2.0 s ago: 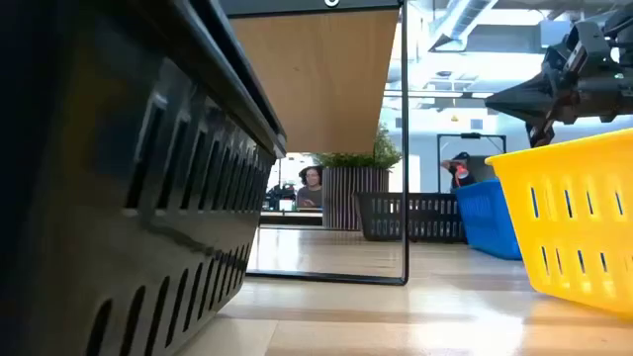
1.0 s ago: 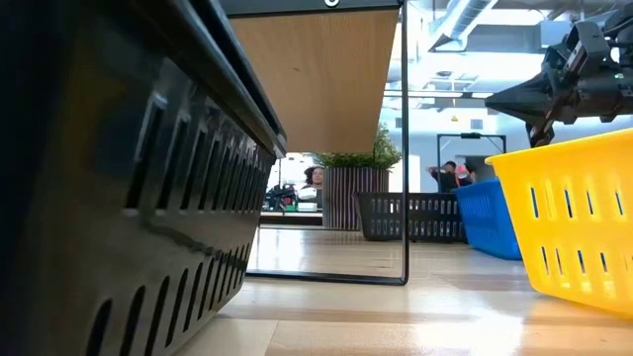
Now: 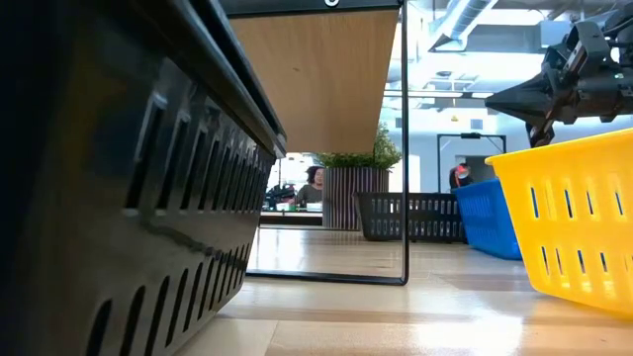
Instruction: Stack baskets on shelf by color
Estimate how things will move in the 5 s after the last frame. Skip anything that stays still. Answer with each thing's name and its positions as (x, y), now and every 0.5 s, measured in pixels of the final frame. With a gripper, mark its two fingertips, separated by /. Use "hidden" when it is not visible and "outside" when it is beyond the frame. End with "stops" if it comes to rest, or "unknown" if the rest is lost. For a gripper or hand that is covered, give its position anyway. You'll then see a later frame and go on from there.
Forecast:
robot's left gripper: (176, 92)/(176, 92) (180, 100)/(180, 100) (179, 74)/(179, 69) (194, 1)/outside (192, 89)/(210, 80) (190, 163)/(208, 160) (158, 167)/(173, 171) (151, 187)/(165, 190) (155, 193)/(159, 194) (166, 177)/(166, 177) (212, 91)/(212, 91)

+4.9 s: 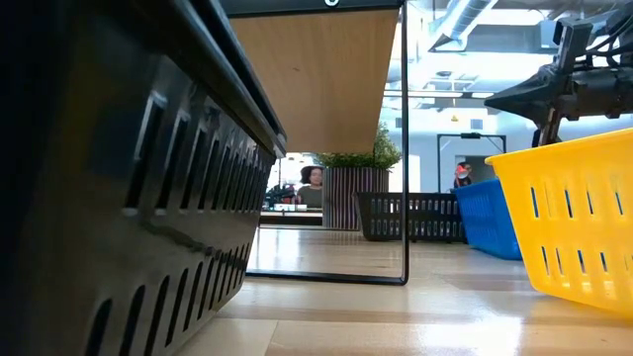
robot's left gripper: (197, 109)/(197, 109) (259, 26)/(259, 26) (285, 62)/(285, 62) (303, 77)/(303, 77) (322, 79)/(319, 77) (271, 5)/(272, 4) (213, 50)/(213, 50) (235, 101)/(235, 101) (258, 90)/(258, 90) (305, 38)/(305, 38) (307, 84)/(307, 84)

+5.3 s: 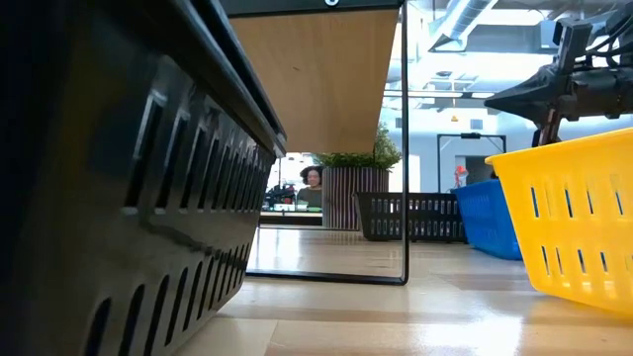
robot's left gripper: (313, 85)/(313, 85) (324, 48)/(324, 48) (196, 51)/(201, 46) (83, 105)/(102, 108) (54, 134)/(72, 132) (25, 134)/outside outside outside outside (9, 69)/(9, 69) (207, 3)/(207, 3)

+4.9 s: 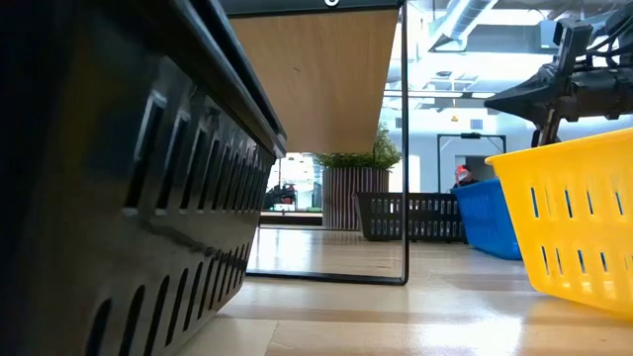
robot's left gripper: (181, 8)/(181, 8) (275, 1)/(275, 1) (292, 30)/(292, 30) (304, 35)/(304, 35) (303, 37)/(303, 37) (295, 56)/(295, 56) (301, 58)/(301, 58) (301, 58)/(299, 58) (302, 53)/(300, 55) (243, 5)/(244, 2) (180, 98)/(179, 93)

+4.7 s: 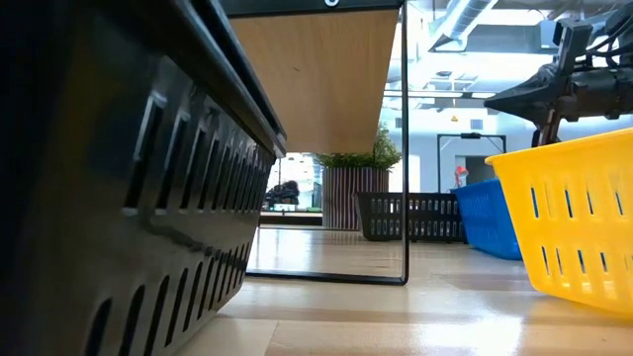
robot's left gripper: (205, 29)/(206, 25) (182, 132)/(177, 129) (152, 188)/(140, 191) (146, 204)/(143, 205) (162, 167)/(162, 167) (202, 42)/(202, 42) (260, 18)/(260, 18) (310, 29)/(311, 29) (333, 29)/(345, 16) outside outside

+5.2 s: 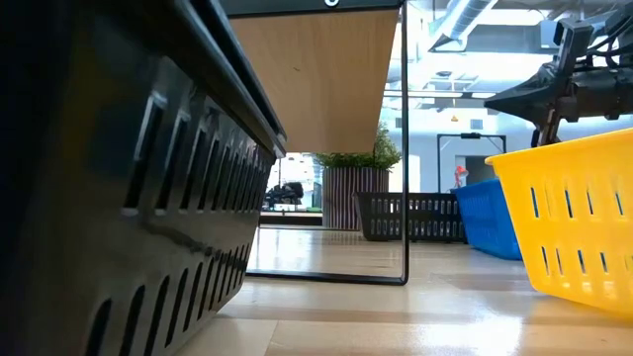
robot's left gripper: outside outside outside outside outside outside outside outside outside outside (298, 15)/(298, 15)

